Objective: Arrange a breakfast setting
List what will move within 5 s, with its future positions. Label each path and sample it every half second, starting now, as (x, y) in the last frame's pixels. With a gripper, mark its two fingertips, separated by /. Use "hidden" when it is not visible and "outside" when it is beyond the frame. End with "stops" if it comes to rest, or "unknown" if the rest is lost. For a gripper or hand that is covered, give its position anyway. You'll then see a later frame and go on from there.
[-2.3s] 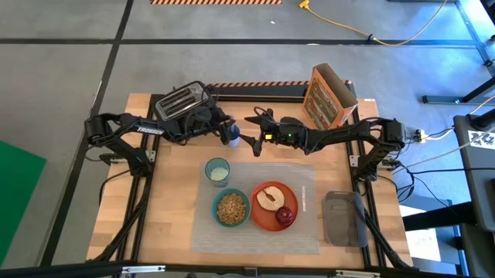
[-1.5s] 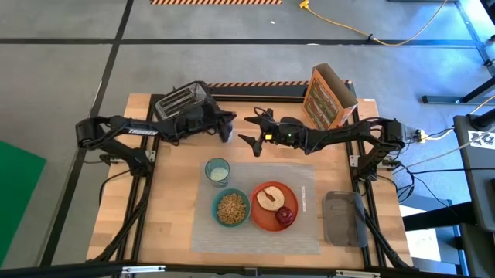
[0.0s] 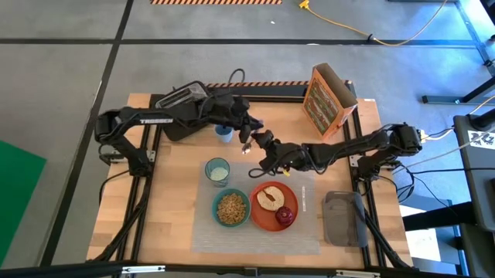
spoon with purple handle: (253, 137) (263, 151) (274, 164) (283, 175) (284, 177) stops
robot's left gripper: (262, 123)/(262, 124) (265, 130)/(265, 131) (263, 124)/(264, 127) (257, 110)/(258, 116) (254, 109)/(256, 115) (253, 108)/(255, 114) (247, 112)/(250, 118) (227, 108)/(230, 113) (226, 116)/(228, 122) (224, 122)/(225, 128) (233, 119)/(233, 125)
robot's right gripper: (256, 140)/(252, 134) (256, 140)/(253, 136) (261, 140)/(260, 139) (277, 162)/(277, 161) (288, 172)/(288, 172) (292, 180)/(293, 178) (290, 178)/(296, 169) (300, 160)/(307, 153) stops

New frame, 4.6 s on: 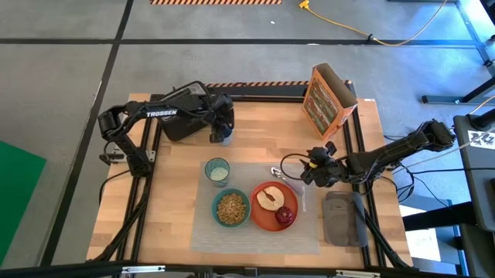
robot's left gripper: (225, 121)/(225, 128) (234, 118)/(234, 125) (237, 111)/(238, 119) (227, 131)/(227, 139) (204, 141)/(205, 148) (197, 144)/(198, 152) (198, 149)/(198, 156) (195, 152)/(196, 159) (196, 148)/(196, 153) (198, 153)/(198, 153) (198, 154)/(198, 154)
robot's right gripper: (299, 159)/(306, 152) (298, 160)/(304, 152) (294, 149)/(300, 139) (292, 158)/(291, 148) (313, 153)/(311, 143) (315, 157)/(314, 148) (313, 159)/(311, 150) (311, 170)/(310, 159) (311, 166)/(310, 155) (310, 161)/(310, 160) (310, 160)/(310, 158)

